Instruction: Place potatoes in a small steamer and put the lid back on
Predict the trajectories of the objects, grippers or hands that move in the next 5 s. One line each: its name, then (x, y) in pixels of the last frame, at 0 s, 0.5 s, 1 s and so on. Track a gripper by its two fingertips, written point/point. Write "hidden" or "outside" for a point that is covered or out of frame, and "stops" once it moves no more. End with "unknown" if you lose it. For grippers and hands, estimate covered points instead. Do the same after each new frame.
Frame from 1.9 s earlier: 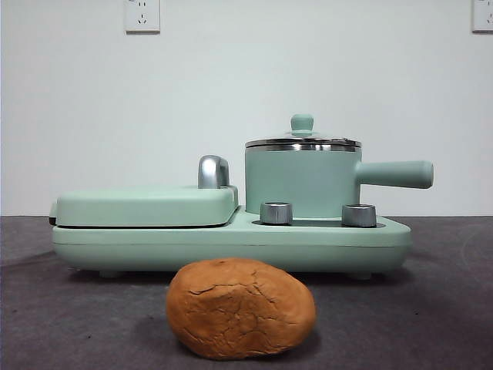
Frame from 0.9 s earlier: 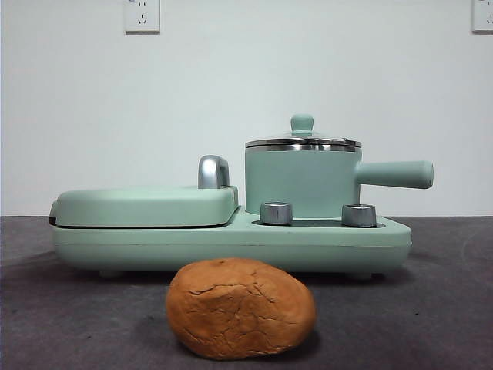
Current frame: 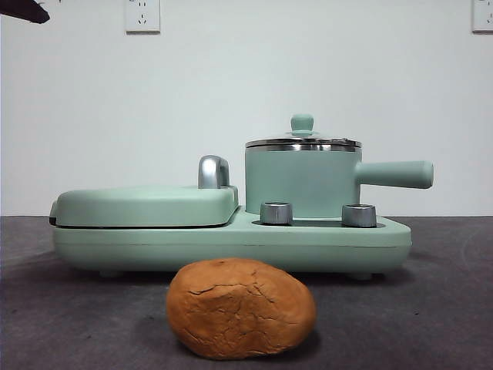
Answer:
glass lid with green knob: (303, 136) (303, 136) (303, 136) (303, 136) (303, 136) (303, 136) (303, 136) (303, 136) (302, 134) (288, 97) (241, 52)
left gripper: (47, 20)/(61, 0) (41, 28)/(61, 6) (45, 37)/(66, 15) (111, 27)/(137, 9) (226, 89)/(251, 77) (280, 110)/(304, 104) (289, 124)/(314, 120) (300, 129)/(315, 125) (307, 127)/(315, 124) (291, 87)/(299, 82) (240, 36)/(250, 31)
right gripper: outside (443, 32)/(480, 46) (365, 105)/(402, 111) (343, 94)/(379, 102) (354, 62)/(389, 75) (358, 55)/(394, 69) (358, 55)/(394, 69) (359, 58)/(395, 72) (360, 59)/(396, 73) (360, 59)/(396, 73) (348, 61)/(383, 78)

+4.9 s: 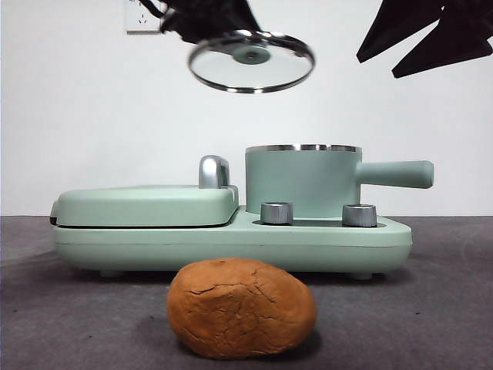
glass lid with green knob: (251, 59) (203, 25) (178, 7) (167, 0) stops
brown potato: (240, 308) (240, 308) (240, 308) (239, 310) (244, 254) (305, 144) (330, 87) (314, 104) (304, 142) hidden hidden
left gripper: (250, 42)/(260, 37) (200, 12)/(216, 7) outside outside outside outside outside outside outside outside outside
right gripper: (358, 60)/(394, 76) (309, 67)/(340, 88) (249, 208)/(286, 207) (234, 302)/(271, 286) (244, 256)/(280, 245) (300, 133)/(335, 137) (323, 76)/(352, 84) (308, 97)/(331, 102) (301, 138)/(322, 141) (303, 160)/(322, 162) (297, 157)/(320, 161)

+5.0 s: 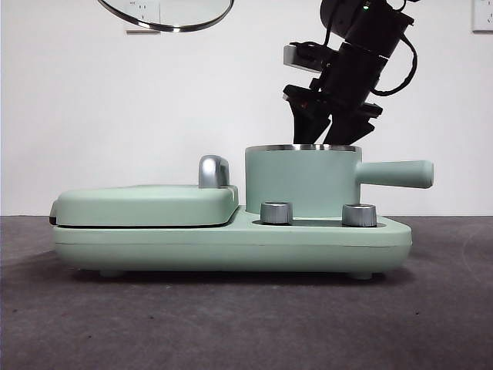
glass lid with green knob: (165, 0) (164, 0) (175, 1) (224, 27) (268, 83) (289, 114) (297, 123) (298, 129) (300, 127) (305, 132) (305, 135)
left gripper: outside outside outside (248, 23)/(260, 18) (271, 70)/(281, 65) (292, 104)/(302, 99) (301, 114)/(310, 110) (303, 123)/(312, 119) (304, 120)/(314, 116) (309, 126)/(318, 122) (308, 130)/(318, 126)
right gripper: (296, 160)/(319, 164) (314, 86)/(341, 95) (390, 22)/(418, 36) outside outside outside outside outside outside outside outside

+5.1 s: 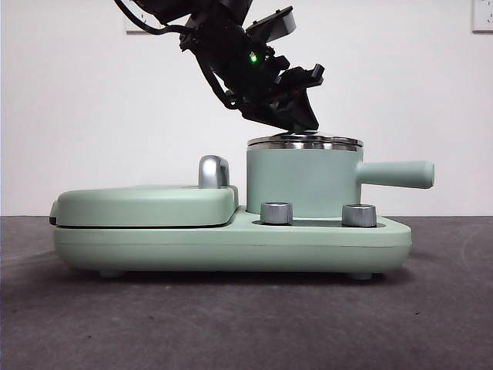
left gripper: (308, 130)/(318, 126) (306, 131)/(316, 127) (298, 128)/(314, 124) (267, 112)/(297, 103) (204, 91)/(234, 70) (125, 61)/(157, 34) (74, 25)/(103, 0) (79, 17)/(104, 0) outside outside outside
right gripper: outside outside outside outside outside (405, 8)/(434, 26) (364, 26)/(395, 50) (354, 8)/(384, 36) (349, 0)/(379, 29) (348, 0)/(377, 29) (345, 0)/(375, 25)

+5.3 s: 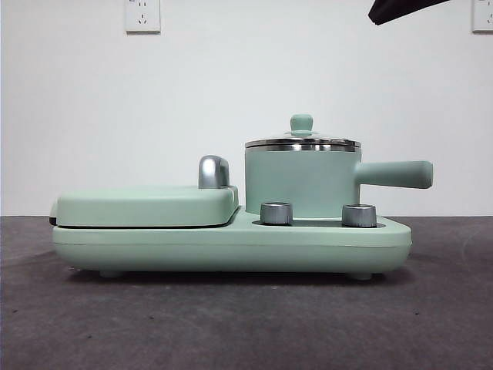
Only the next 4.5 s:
right gripper: (344, 0)/(373, 21) (454, 0)/(478, 32) outside outside outside outside outside outside outside outside

